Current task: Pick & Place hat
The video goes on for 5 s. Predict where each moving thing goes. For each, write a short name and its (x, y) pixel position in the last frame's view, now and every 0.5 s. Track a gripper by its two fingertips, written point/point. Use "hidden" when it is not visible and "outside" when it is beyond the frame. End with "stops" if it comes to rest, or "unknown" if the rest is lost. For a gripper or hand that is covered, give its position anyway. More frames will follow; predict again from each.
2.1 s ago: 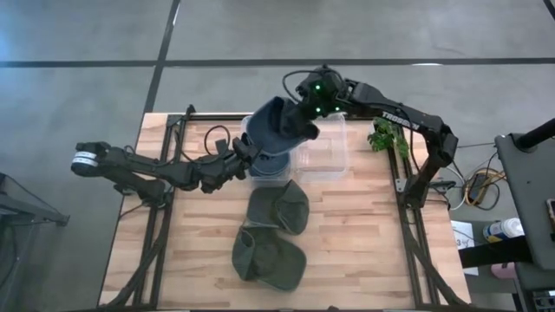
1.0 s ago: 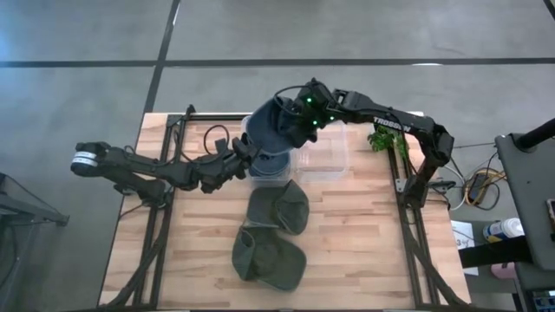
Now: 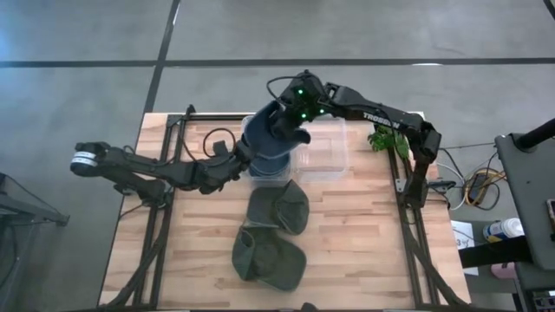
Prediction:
blue cap: (271, 130) (255, 119) (242, 107) (245, 103) (249, 107) (249, 120) (261, 143) (262, 155) stops
robot's left gripper: (259, 145)/(259, 144) (246, 137)/(246, 137) (231, 127)/(231, 126) (235, 122)/(235, 122) (241, 127)/(241, 126) (244, 145)/(247, 145) (230, 145)/(234, 149) (231, 144)/(235, 147) (231, 144)/(235, 148) (229, 143)/(233, 145) (228, 149)/(233, 152)
robot's right gripper: (274, 123)/(274, 123) (279, 124)/(279, 124) (260, 123)/(267, 123) (253, 121)/(259, 124) (258, 121)/(259, 121) (266, 127)/(267, 127) (282, 144)/(282, 144) (277, 163)/(277, 163) (276, 157)/(279, 159) (284, 156)/(289, 158) (283, 148)/(287, 149)

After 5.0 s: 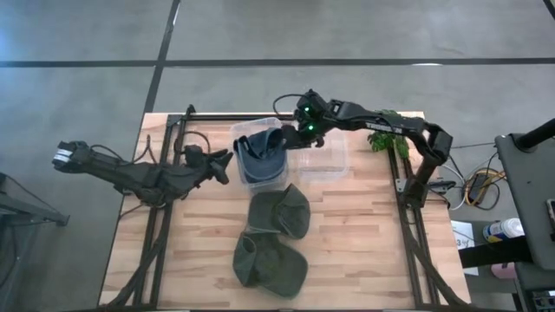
blue cap: (261, 154) (261, 154) (261, 154) (262, 153) (265, 144) stops
dark green cap: (270, 264) (270, 264) (270, 264) (270, 264) (270, 264) (270, 264) (270, 264) (271, 265) (283, 269) (293, 274) (303, 272)
clear plastic bin: (260, 155) (260, 155) (260, 155) (261, 154) (265, 145) stops
robot's left gripper: (228, 149)/(233, 152) (223, 157)/(228, 158) (231, 182)/(235, 183) (246, 192)/(251, 194) (247, 178)/(252, 180) (245, 216)/(245, 222) (234, 248)/(233, 254) (243, 266)/(244, 272) (261, 273)/(263, 279) (271, 268)/(273, 273) (266, 238)/(269, 243)
robot's right gripper: (283, 148)/(287, 149) (280, 147)/(283, 147) (303, 165)/(306, 162) (301, 174)/(304, 170) (309, 187)/(312, 183) (322, 218)/(324, 213) (313, 249)/(316, 244) (306, 258)/(307, 252) (302, 263)/(304, 255) (312, 268)/(312, 268) (332, 258)/(332, 258)

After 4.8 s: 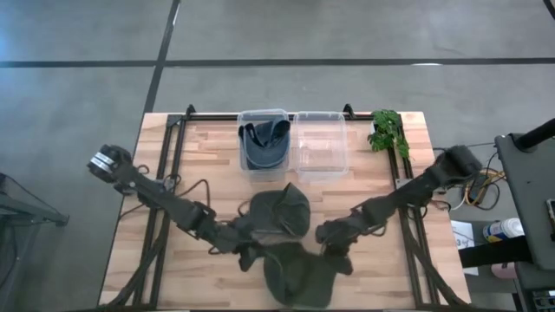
dark green cap: (299, 275) (310, 268) (306, 267) (302, 266) (303, 236) (315, 183) (322, 149) (321, 154) stops
robot's left gripper: (264, 251)/(267, 256) (272, 238)/(276, 243) (302, 243)/(305, 249) (294, 240)/(298, 247) (284, 214)/(287, 221) (277, 199)/(281, 206) (277, 197)/(282, 204) (277, 198)/(282, 205) (281, 197)/(286, 202) (283, 196)/(287, 203) (276, 208)/(279, 217)
robot's right gripper: (321, 264)/(321, 264) (336, 253)/(336, 253) (322, 253)/(322, 253) (320, 250)/(320, 250) (327, 234)/(327, 233) (341, 186)/(341, 186) (343, 158)/(344, 158) (340, 161)/(340, 161) (342, 161)/(344, 161) (342, 157)/(347, 158) (342, 162)/(349, 161)

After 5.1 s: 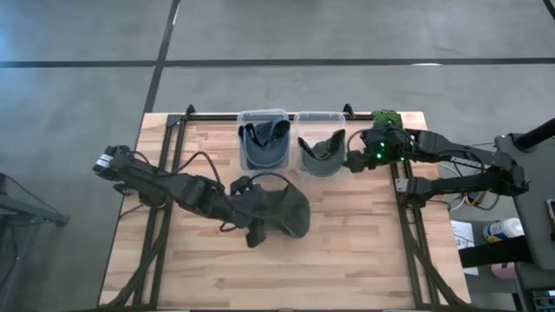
dark green cap: (280, 211) (280, 211) (281, 209) (281, 207) (282, 205) (281, 202) (281, 200) (281, 198) (282, 200) (283, 203) (296, 212)
robot's left gripper: (271, 209)/(274, 217) (262, 223)/(263, 232) (263, 227)/(261, 235) (267, 236)/(265, 244) (273, 228)/(273, 235) (273, 219)/(273, 227) (273, 223)/(273, 231) (267, 211)/(267, 218) (265, 205)/(266, 211) (273, 219)/(274, 222) (308, 225)/(310, 228)
robot's right gripper: (342, 165)/(350, 163) (347, 183)/(353, 179) (351, 209)/(356, 202) (348, 237)/(353, 230) (341, 248)/(346, 240) (342, 253)/(347, 246) stops

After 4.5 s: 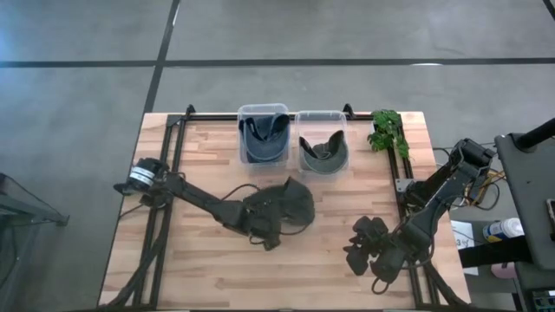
dark green cap: (283, 203) (296, 212) (309, 222) (322, 231) (321, 229) (320, 227) (318, 221) (317, 220) stops
robot's left gripper: (273, 219)/(274, 222) (308, 225)/(310, 228) (301, 223)/(302, 230) (292, 215)/(292, 221) (293, 226)/(292, 231) (299, 252)/(298, 258) (310, 245)/(309, 252) (296, 228)/(296, 234) (293, 225)/(293, 231) (295, 228)/(295, 234) (299, 225)/(299, 231)
robot's right gripper: (344, 248)/(349, 241) (345, 251)/(350, 244) (342, 278)/(348, 276) (323, 271)/(329, 271) (315, 256)/(321, 257) (322, 243)/(329, 243) (327, 228)/(335, 227) (339, 218)/(345, 217) (331, 234)/(337, 233) stops

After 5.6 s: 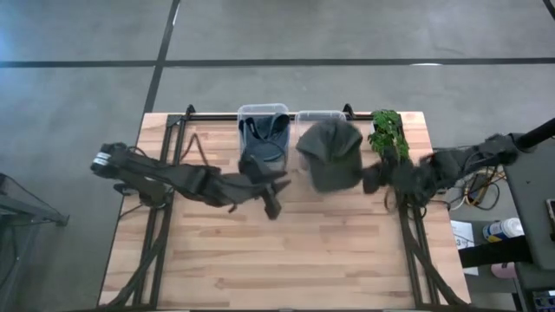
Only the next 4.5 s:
dark green cap: (330, 154) (324, 139) (323, 143) stops
robot's left gripper: (289, 177)/(292, 183) (286, 151)/(290, 155) (290, 130)/(293, 134) (303, 137)/(305, 142) (317, 139)/(319, 144) (312, 141)/(314, 145) (316, 168)/(320, 171) (330, 192)/(333, 195) (336, 203)/(338, 209) (338, 199)/(340, 205)
robot's right gripper: (352, 173)/(352, 173) (345, 146)/(345, 146) (336, 150)/(336, 150) (337, 152)/(337, 152) (337, 148)/(342, 150) (351, 146)/(356, 143) (373, 171)/(372, 162) (383, 186)/(380, 178) (374, 184)/(369, 174) (370, 170)/(366, 160)

